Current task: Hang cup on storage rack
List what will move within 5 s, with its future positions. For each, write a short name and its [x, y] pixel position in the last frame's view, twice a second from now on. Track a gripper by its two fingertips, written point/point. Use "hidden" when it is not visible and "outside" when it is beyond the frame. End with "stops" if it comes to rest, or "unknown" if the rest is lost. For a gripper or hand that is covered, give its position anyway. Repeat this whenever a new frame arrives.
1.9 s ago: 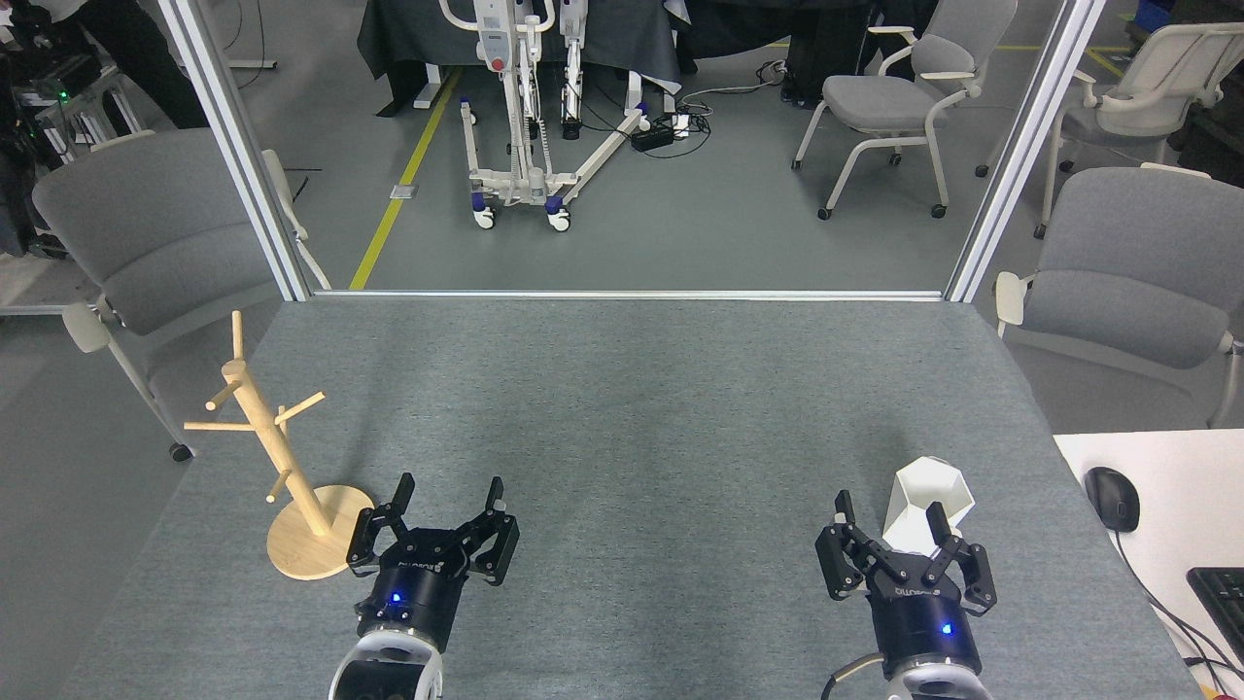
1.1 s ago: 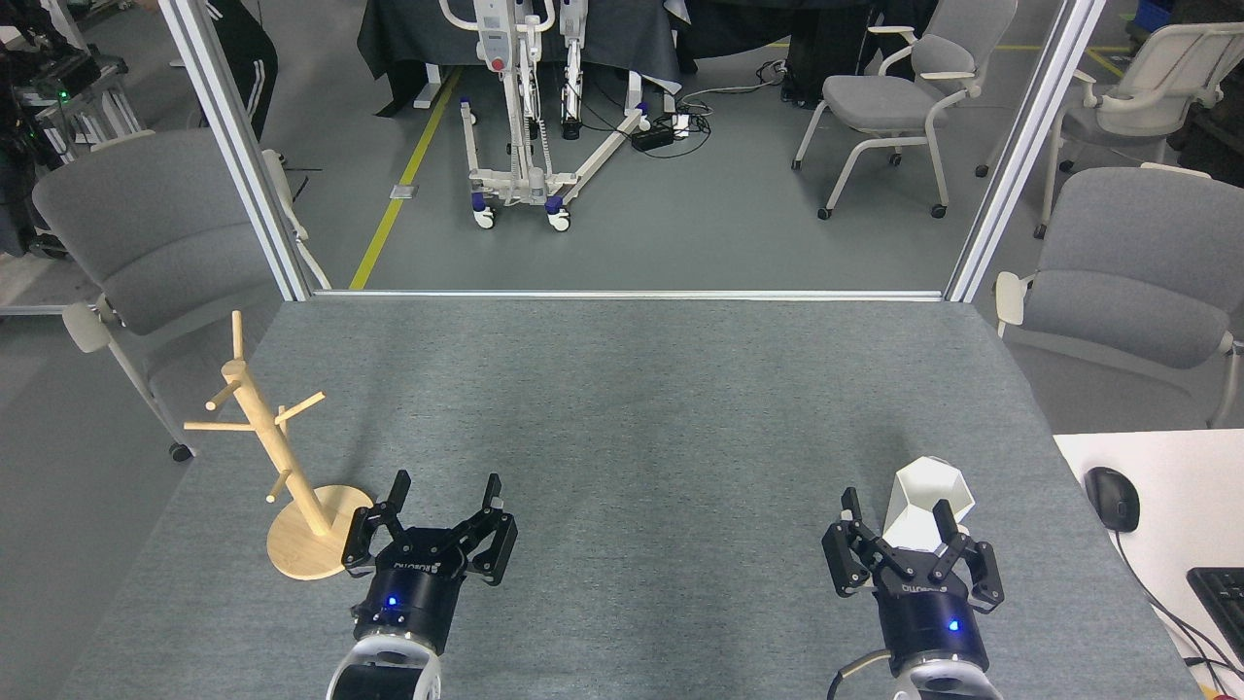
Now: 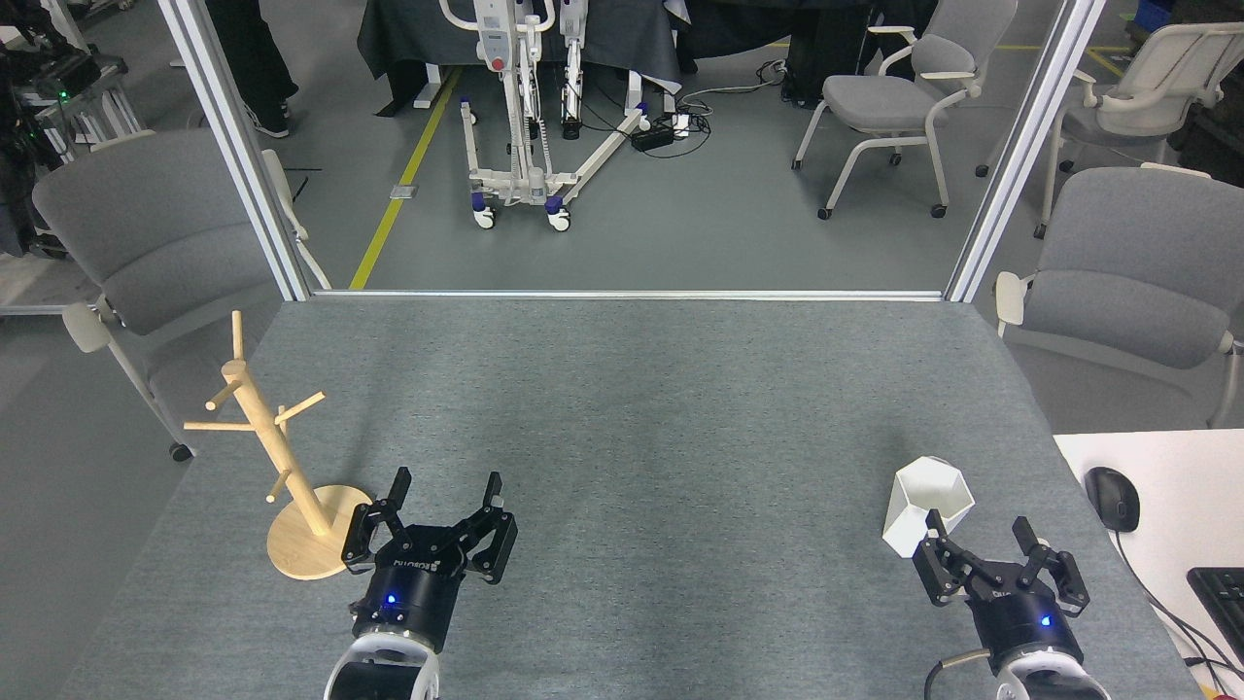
robot's right gripper: [1012, 524]/[932, 521] [990, 519]/[914, 521] [983, 529]/[910, 535] [997, 530]/[924, 534] [986, 517]/[914, 519] [979, 512]/[909, 514] [977, 509]/[907, 510] [972, 501]/[903, 500] [954, 508]/[886, 504] [959, 513]/[892, 500] [947, 517]/[880, 502]

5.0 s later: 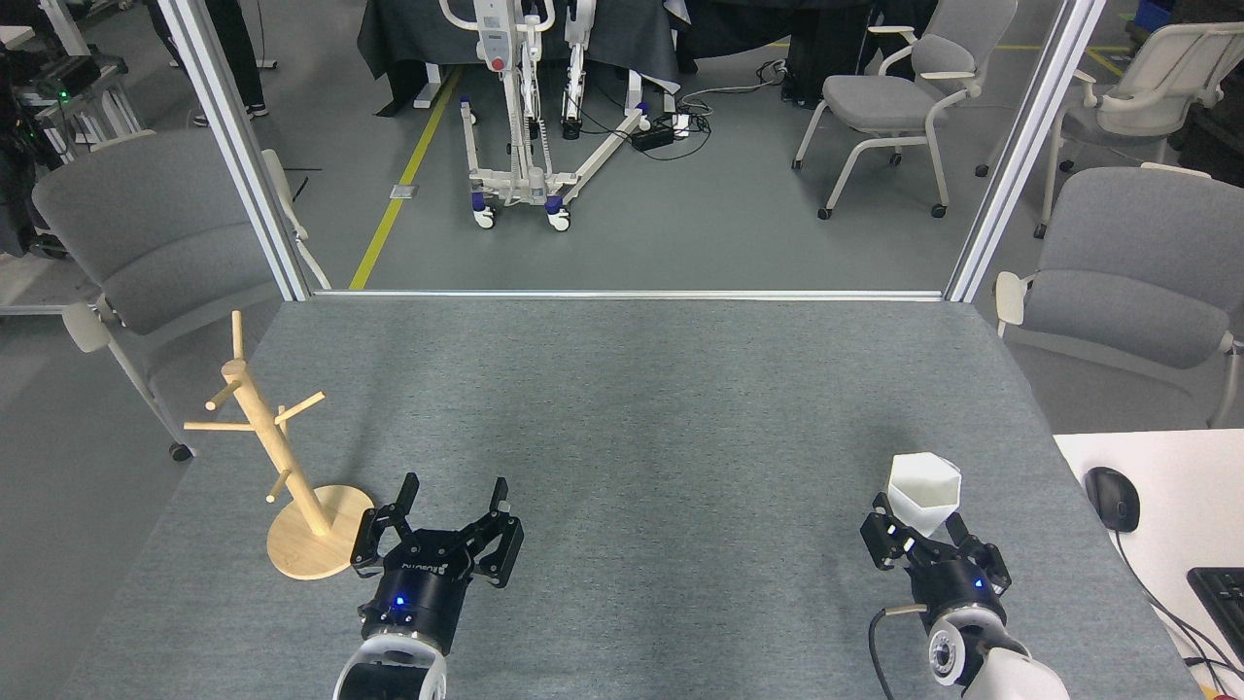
white hexagonal cup: [919, 500] [919, 498] [915, 498] [915, 498] [910, 494] [912, 494] [912, 494] [908, 488] [941, 431] [898, 391] [772, 396]
robot's left gripper: [406, 471]/[488, 473] [409, 472]/[491, 473] [410, 471]/[490, 473] [409, 473]/[490, 475] [410, 477]/[490, 479] [412, 484]/[491, 486] [411, 486]/[491, 488] [411, 486]/[491, 488] [417, 484]/[497, 488] [570, 513]/[649, 559] [670, 482]/[740, 550]
robot's right gripper: [947, 517]/[880, 502] [948, 504]/[881, 487] [949, 491]/[881, 475] [948, 499]/[881, 483] [941, 479]/[876, 463] [940, 484]/[875, 469] [937, 484]/[873, 472] [906, 472]/[892, 469] [934, 412]/[930, 411] [890, 375]/[890, 375] [755, 372]/[755, 372]

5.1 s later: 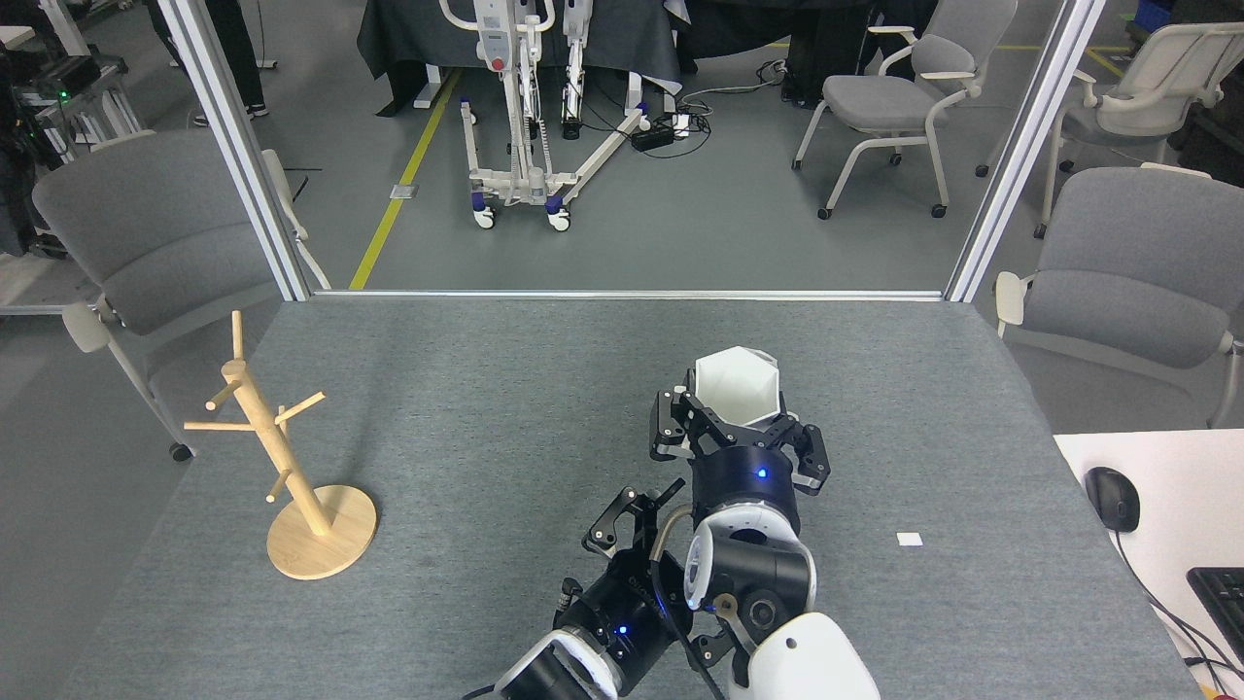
white hexagonal cup: [735, 399] [700, 399] [661, 419] [656, 436] [651, 449] [653, 448] [635, 491] [537, 562] [345, 576] [151, 521] [130, 485]
robot's left gripper: [679, 474]/[749, 543] [639, 434]/[710, 490] [625, 426]/[695, 478] [658, 448]/[658, 448] [656, 461]/[656, 461] [660, 449]/[660, 449] [661, 498]/[661, 498] [559, 580]/[559, 580] [322, 572]/[322, 572] [139, 537]/[139, 537] [118, 478]/[118, 478]
robot's right gripper: [731, 384]/[731, 384] [698, 385]/[698, 385] [651, 409]/[651, 409] [645, 430]/[645, 430] [685, 461]/[597, 448] [687, 420]/[595, 406] [687, 374]/[588, 367] [946, 363]/[857, 353] [980, 507]/[893, 506] [969, 492]/[883, 489] [959, 498]/[873, 495]

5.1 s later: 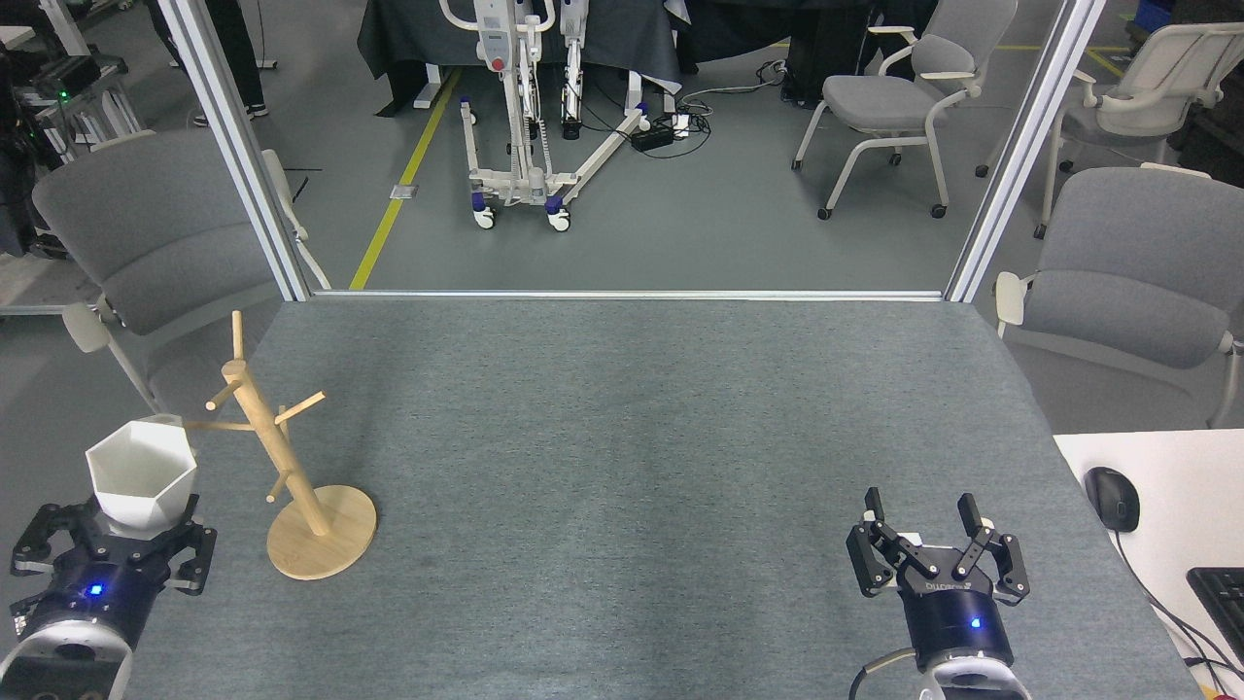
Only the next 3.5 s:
white hexagonal cup: [144, 476] [155, 469] [160, 462] [168, 458] [209, 471] [228, 463] [225, 478] [227, 478]
robot's left gripper: [141, 479]/[141, 479] [160, 471]/[160, 471] [156, 467]/[156, 467] [165, 462]/[165, 462] [155, 485]/[245, 504] [177, 507]/[265, 523] [300, 542]/[379, 552] [443, 427]/[522, 440]

